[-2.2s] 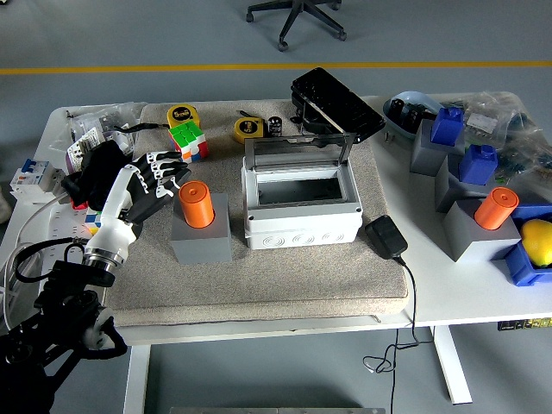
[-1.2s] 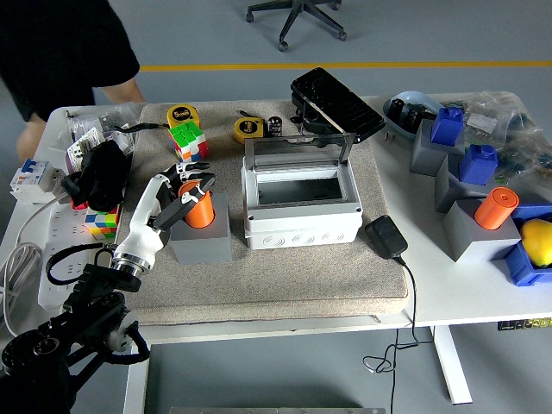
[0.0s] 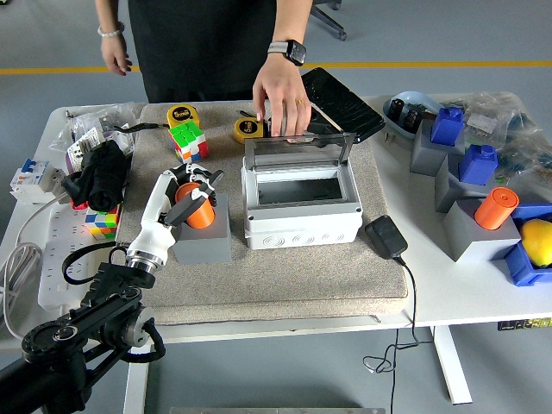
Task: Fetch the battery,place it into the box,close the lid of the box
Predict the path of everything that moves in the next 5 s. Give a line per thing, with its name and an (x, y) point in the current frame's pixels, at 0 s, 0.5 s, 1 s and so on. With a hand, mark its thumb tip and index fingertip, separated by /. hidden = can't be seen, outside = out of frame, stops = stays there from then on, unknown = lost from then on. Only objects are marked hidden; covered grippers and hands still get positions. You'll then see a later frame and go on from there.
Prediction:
orange cylindrical battery: (196, 205) (202, 205) (203, 206) (216, 194) (261, 189) (307, 191) (285, 183) (281, 187) (277, 192) stops
left robot hand: (222, 172)/(211, 176) (234, 175)/(214, 181) (245, 190)/(217, 185) (265, 182)/(232, 172) (313, 200)/(285, 172) (361, 207)/(338, 171) (330, 195)/(313, 164) (327, 198)/(308, 168) (347, 185)/(329, 169) (373, 172)/(354, 157) (371, 159)/(354, 144)
human hand with bracelet on the left: (129, 70)/(123, 75) (170, 62)/(168, 66) (167, 72)/(167, 79) (167, 74)/(167, 82) (166, 77)/(167, 85) (165, 78)/(166, 86) stops
human hand with watch on the right: (260, 120)/(275, 138) (268, 137)/(281, 159) stops

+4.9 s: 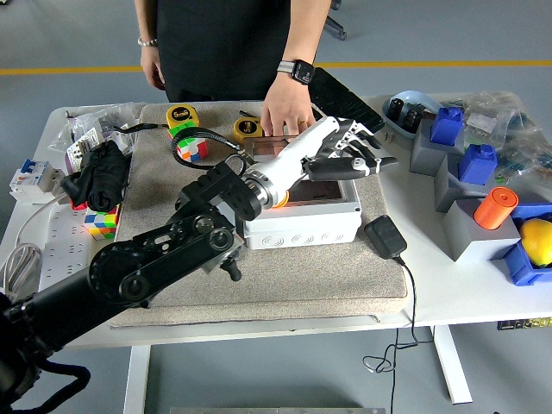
orange cylindrical battery: (275, 191) (275, 191) (275, 191) (292, 190) hidden (307, 197) stops
transparent hinged box lid: (298, 151) (298, 151) (298, 151) (298, 151) (298, 151) (298, 151) (299, 156) (301, 161) (300, 157) (299, 156) (302, 163)
left robot hand: (397, 160)/(379, 146) (269, 154)/(254, 138) (279, 200)/(265, 185) (323, 205)/(308, 187) (372, 182)/(358, 160) (356, 144)/(341, 110) (353, 168)/(339, 136) (367, 176)/(353, 145) (380, 158)/(368, 132) (363, 159)/(349, 124) (359, 182)/(345, 148)

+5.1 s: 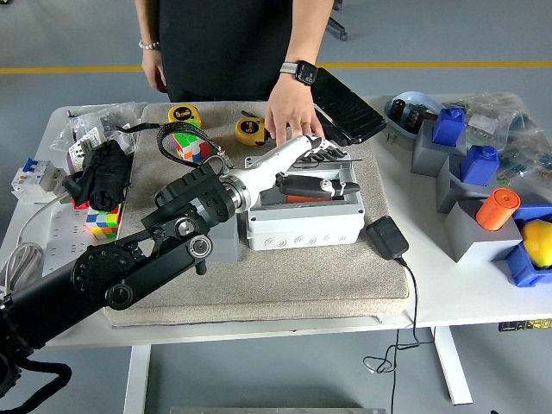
transparent hinged box lid: (303, 165) (300, 185) stops
left robot hand: (360, 187)/(346, 154) (372, 210)/(357, 180) (317, 152)/(305, 128) (185, 83)/(179, 76) (110, 90)/(106, 88) (109, 88)/(104, 85) (101, 81)/(95, 78) (98, 77)/(92, 73) (99, 78)/(93, 75) (100, 81)/(95, 78) (101, 82)/(96, 79)
human hand with bracelet on the left: (166, 86)/(166, 93) (164, 88)/(164, 96) (166, 63)/(164, 69) outside outside outside outside outside outside outside outside
human hand with watch on the right: (272, 138)/(282, 159) (272, 138)/(280, 160) (261, 123)/(279, 154) (181, 66)/(191, 78) (95, 67)/(86, 78) outside outside outside outside outside outside

